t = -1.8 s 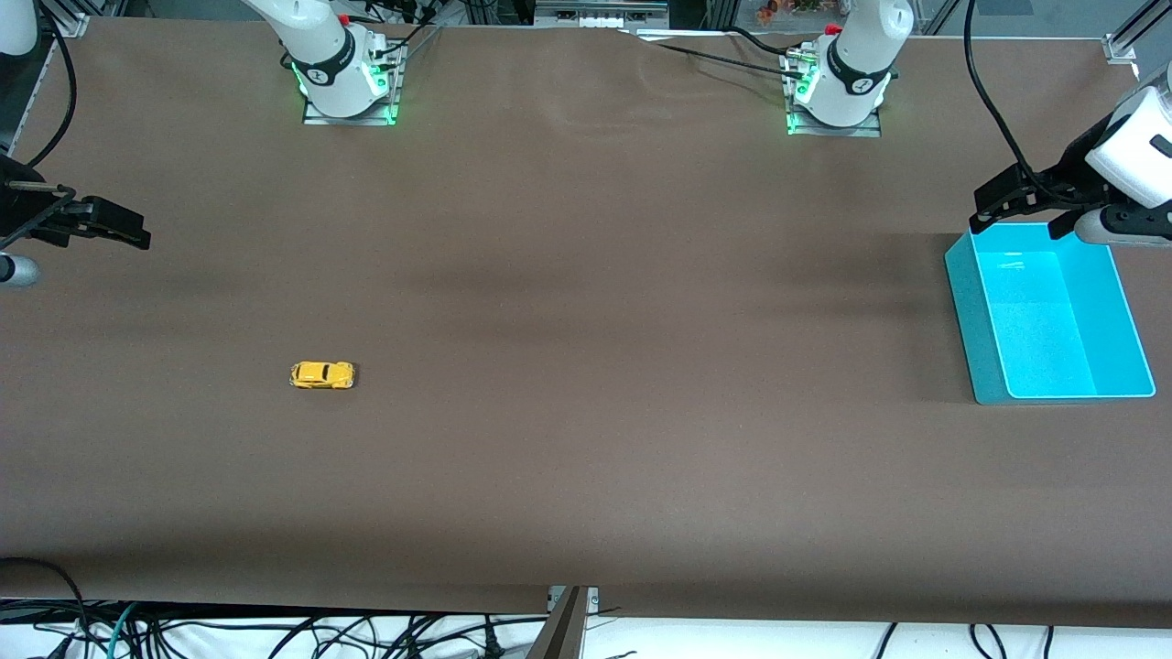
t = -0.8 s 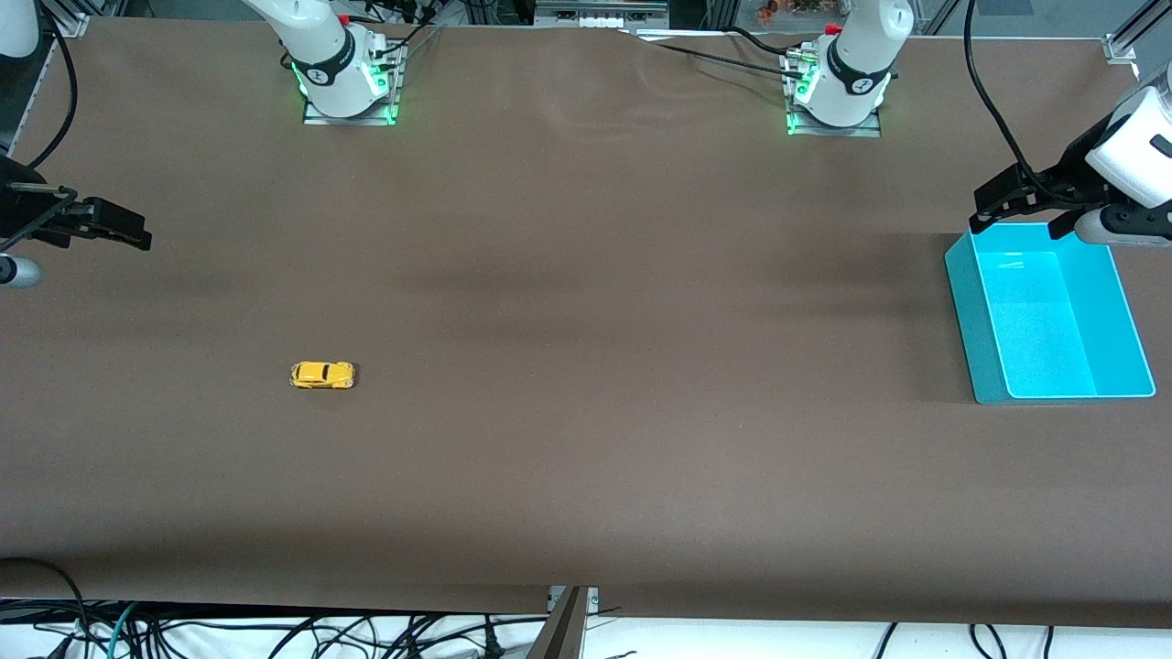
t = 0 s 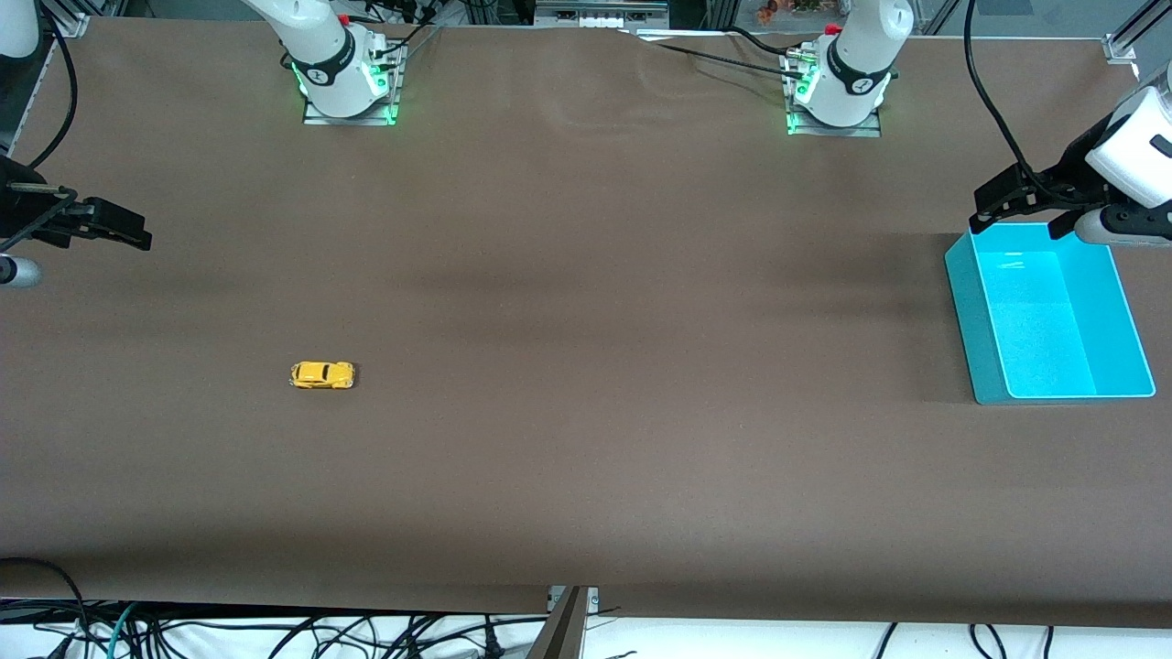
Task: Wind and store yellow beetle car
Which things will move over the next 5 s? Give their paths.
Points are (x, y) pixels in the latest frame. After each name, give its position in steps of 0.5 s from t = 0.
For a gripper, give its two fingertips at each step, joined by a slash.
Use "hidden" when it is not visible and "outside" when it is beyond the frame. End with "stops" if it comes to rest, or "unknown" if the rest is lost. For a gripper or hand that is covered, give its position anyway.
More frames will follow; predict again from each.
robot's right gripper: (72, 240)/(145, 243) (91, 253)/(162, 254) (184, 315)/(247, 306) (243, 353)/(291, 318) (273, 379)/(300, 331) (292, 384)/(304, 335) (295, 390)/(301, 343) (303, 392)/(308, 346) (315, 389)/(318, 353) stops

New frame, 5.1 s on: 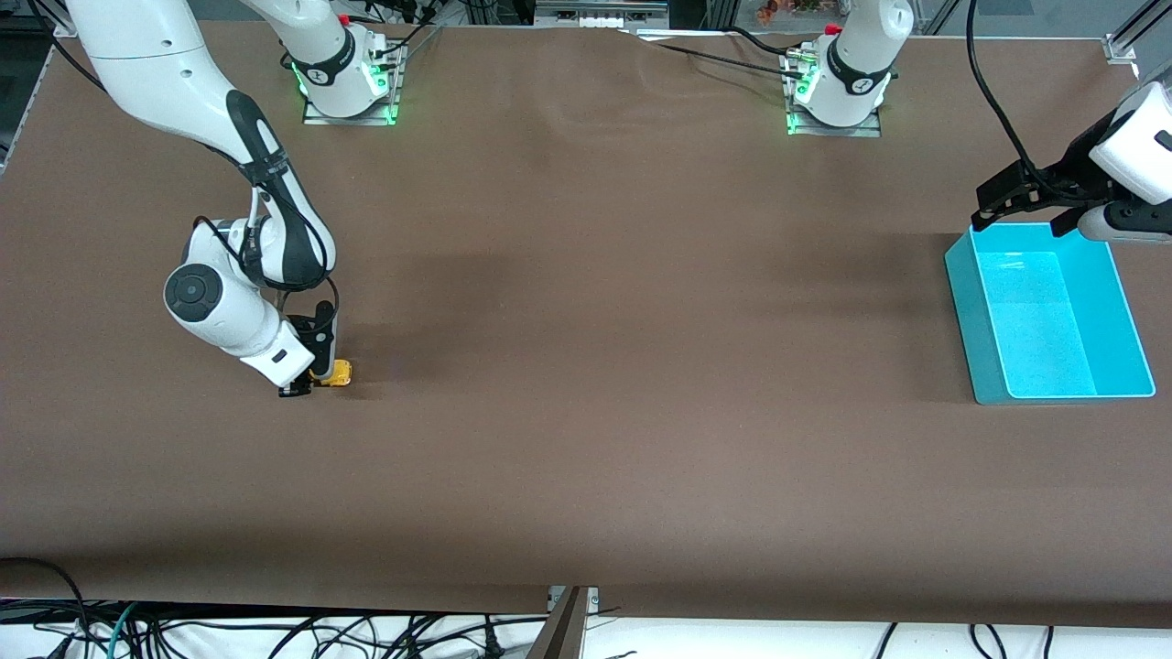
yellow beetle toy car: (320, 373) (306, 373) (284, 373) (268, 371) (257, 369) (318, 366) (478, 359) (638, 353) (767, 348) (812, 348) (815, 348)
robot's right gripper: (314, 384)/(316, 361) (298, 384)/(300, 361) (278, 383)/(280, 361) (260, 382)/(262, 359) (246, 380)/(247, 357) (253, 390)/(257, 352) (226, 406)/(238, 352) (208, 389)/(240, 335) (181, 329)/(237, 296) (182, 295)/(246, 284) (160, 286)/(228, 282)

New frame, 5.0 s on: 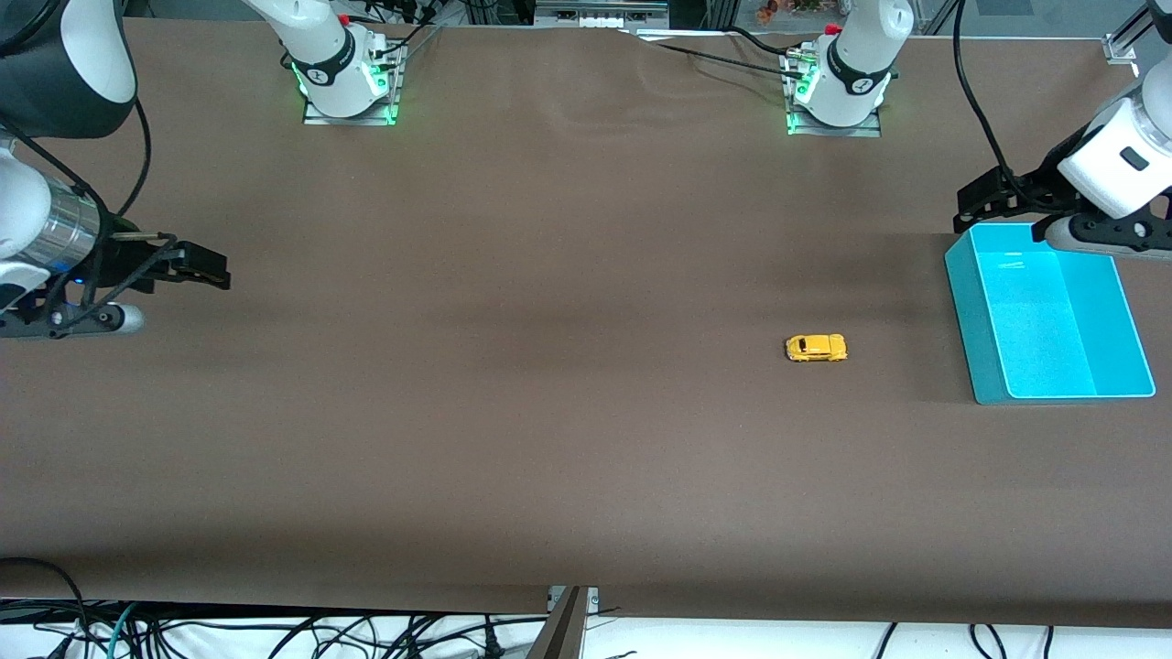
yellow beetle toy car: (815, 348) (815, 348) (815, 348) (815, 348) (815, 348) (815, 348) (815, 348) (826, 350) (904, 332) (999, 290) (1042, 249)
robot's left gripper: (959, 225)/(1030, 232) (934, 241)/(1002, 249) (860, 285)/(923, 298) (818, 306)/(870, 324) (812, 312)/(848, 350) (827, 322)/(841, 367) (807, 318)/(814, 362) (813, 338)/(816, 362) (876, 326)/(883, 352) (1000, 279)/(1012, 306) (1030, 234)/(1040, 259)
robot's right gripper: (154, 285)/(223, 281) (75, 266)/(156, 266) (71, 241)/(151, 242) stops

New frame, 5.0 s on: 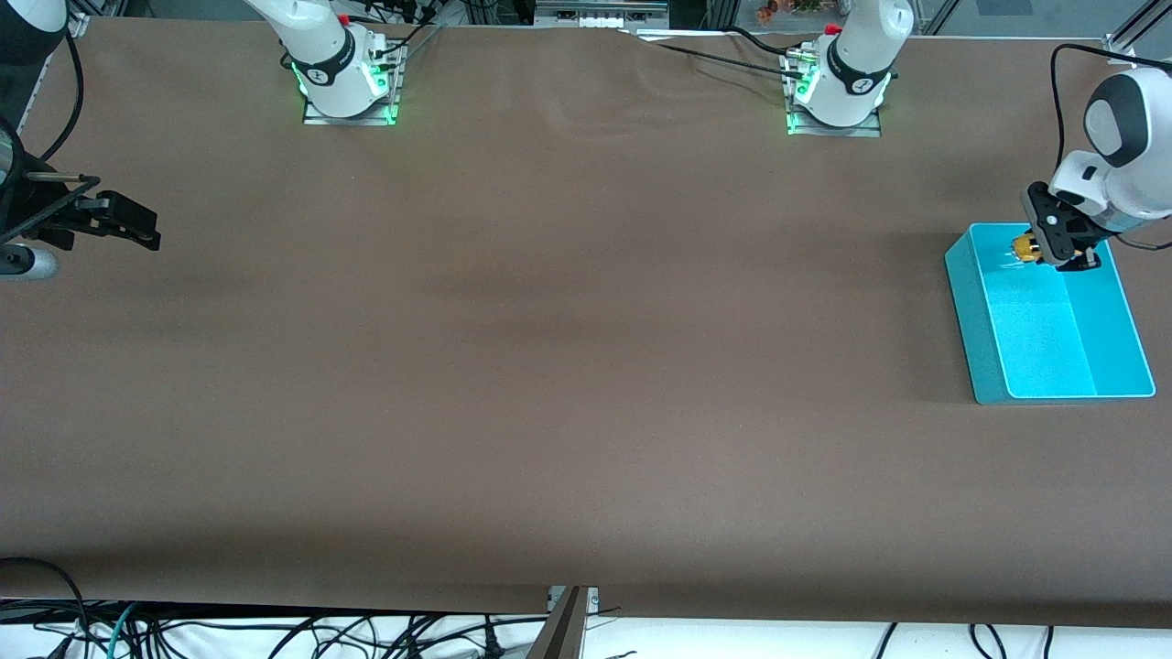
yellow beetle toy car: (1044, 249) (1023, 252) (1017, 251) hidden (1011, 251) stops
robot's left gripper: (1032, 235)/(1042, 260) (1010, 237)/(1016, 262) (1008, 234)/(1014, 257) (1000, 240)/(1003, 263) (1017, 240)/(1030, 284) (1036, 228)/(1073, 271) (972, 230)/(1027, 263) (955, 197)/(1025, 216) (939, 207)/(1010, 211) (933, 222)/(1003, 227) (931, 243)/(1002, 248)

